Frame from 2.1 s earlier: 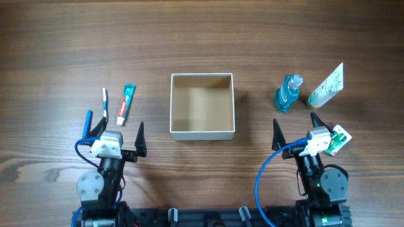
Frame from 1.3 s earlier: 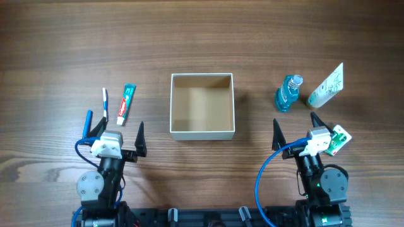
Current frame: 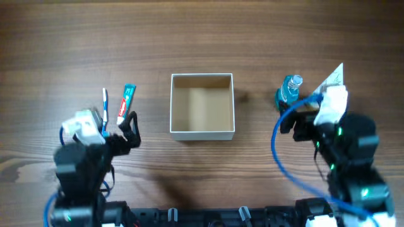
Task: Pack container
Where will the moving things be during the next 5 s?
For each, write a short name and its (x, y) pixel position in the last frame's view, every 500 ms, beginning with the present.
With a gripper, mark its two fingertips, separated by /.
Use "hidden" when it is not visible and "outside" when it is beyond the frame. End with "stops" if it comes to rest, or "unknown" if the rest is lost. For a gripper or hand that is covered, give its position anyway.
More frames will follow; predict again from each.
blue mouthwash bottle: (288, 93) (288, 93) (288, 93) (288, 93) (289, 95) (236, 86) (198, 90) (189, 92) (186, 90) stops
robot's left gripper: (103, 119)/(134, 113) (104, 114)/(134, 100) (104, 112)/(133, 98) (104, 112)/(133, 98) (104, 112)/(133, 98) (94, 112)/(125, 98) (75, 118)/(108, 101) stops
robot's right gripper: (281, 102)/(316, 100) (289, 82)/(325, 88) (280, 82)/(311, 84) (284, 86)/(298, 86) (287, 87)/(298, 88) (226, 71)/(239, 69) (196, 80)/(207, 81) (188, 84)/(198, 85) (180, 85)/(202, 83) (186, 75)/(216, 70) (340, 53)/(377, 71)

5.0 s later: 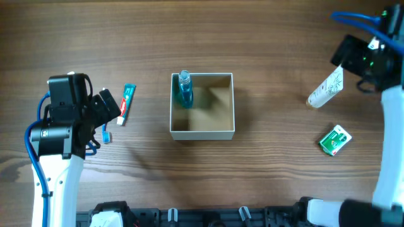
white lotion tube: (327, 88) (327, 88) (323, 93) (261, 84) (223, 85) (220, 81) stops
robot's right gripper: (340, 53)/(377, 71) (326, 75)/(340, 80) (330, 80)/(331, 80) (258, 69)/(259, 69) (225, 68)/(226, 68) (212, 71)/(233, 69) (257, 36)/(294, 50) (348, 89)/(367, 122) (339, 126)/(357, 153) (329, 131)/(348, 156) (331, 138)/(341, 150)

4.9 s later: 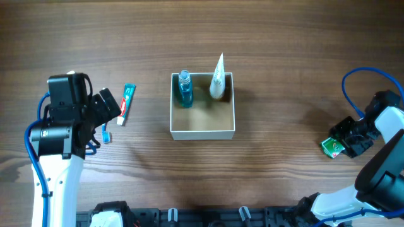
green and white soap pack: (336, 144) (335, 142) (311, 92) hidden (208, 115) (199, 124) stops
teal and red toothpaste tube: (126, 104) (126, 104) (126, 104) (126, 104) (126, 104) (126, 104) (126, 104) (126, 104) (127, 104) (131, 102) (132, 90)
robot's left gripper: (75, 118)/(109, 101) (75, 118)/(109, 101) (75, 118)/(109, 101) (76, 118)/(110, 101) (76, 118)/(110, 101) (77, 118)/(110, 102) (104, 113)/(135, 109) (113, 102)/(141, 105) (120, 108)/(139, 110) (127, 110)/(132, 110) (129, 102)/(131, 102)
robot's right gripper: (330, 137)/(341, 151) (331, 134)/(340, 146) (255, 93)/(270, 85) (213, 112)/(219, 97) (210, 120)/(220, 98) (239, 84)/(275, 73) (272, 86)/(302, 98) (269, 89)/(299, 100) stops

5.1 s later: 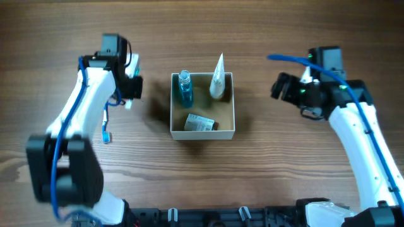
teal and red toothpaste tube: (133, 88) (162, 97) (191, 106) (203, 109) stops
blue and white toothbrush: (105, 115) (105, 115) (105, 115) (105, 115) (105, 115) (105, 115) (105, 115) (108, 116) (114, 116) (116, 116) (118, 118)
robot's left gripper: (132, 90)/(132, 90) (190, 97)/(191, 97) (199, 109)/(200, 110) (184, 90)/(201, 118) (64, 98)/(103, 87) (90, 112)/(119, 103) (103, 117)/(130, 110) (106, 117)/(126, 112) (114, 118)/(119, 117) (116, 117)/(117, 117) (123, 97)/(124, 97)
robot's right gripper: (277, 88)/(305, 102) (297, 86)/(321, 106) (297, 87)/(321, 107) (297, 88)/(321, 107) (297, 90)/(322, 108) (296, 92)/(322, 110) (296, 92)/(322, 110) (296, 93)/(322, 110) (296, 93)/(322, 110) (296, 94)/(322, 111) (300, 91)/(325, 110)

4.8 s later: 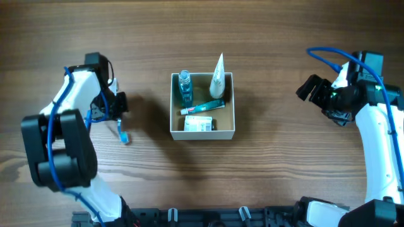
blue and white toothbrush: (118, 118) hidden hidden (203, 110) stops
blue disposable razor: (86, 128) hidden (86, 128) hidden (86, 128) (86, 128) (91, 128) (96, 127) (104, 102) (168, 105) (187, 106)
robot's left gripper: (119, 118)/(120, 118) (169, 93)/(169, 94) (207, 112)/(208, 112) (179, 92)/(197, 120) (40, 106)/(78, 93) (81, 128)/(109, 116) (87, 128)/(106, 120) (95, 125)/(98, 124) (99, 103)/(99, 103) (188, 98)/(189, 99) (205, 100)/(206, 102)

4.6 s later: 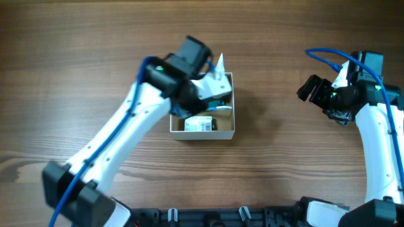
blue disposable razor: (183, 107) (188, 105) (193, 104) stops
robot's left gripper: (199, 101)/(199, 101) (203, 94)/(207, 111) (174, 73)/(196, 100) (94, 60)/(129, 59) (91, 67)/(127, 65) (88, 127)/(128, 129) (93, 141)/(132, 142) stops
robot's right gripper: (299, 92)/(326, 110) (299, 92)/(326, 110) (296, 92)/(325, 105) (275, 60)/(309, 62) (286, 69)/(323, 71) (298, 123)/(336, 124) (297, 124)/(336, 125) (291, 128)/(327, 126) (280, 117)/(311, 114) stops

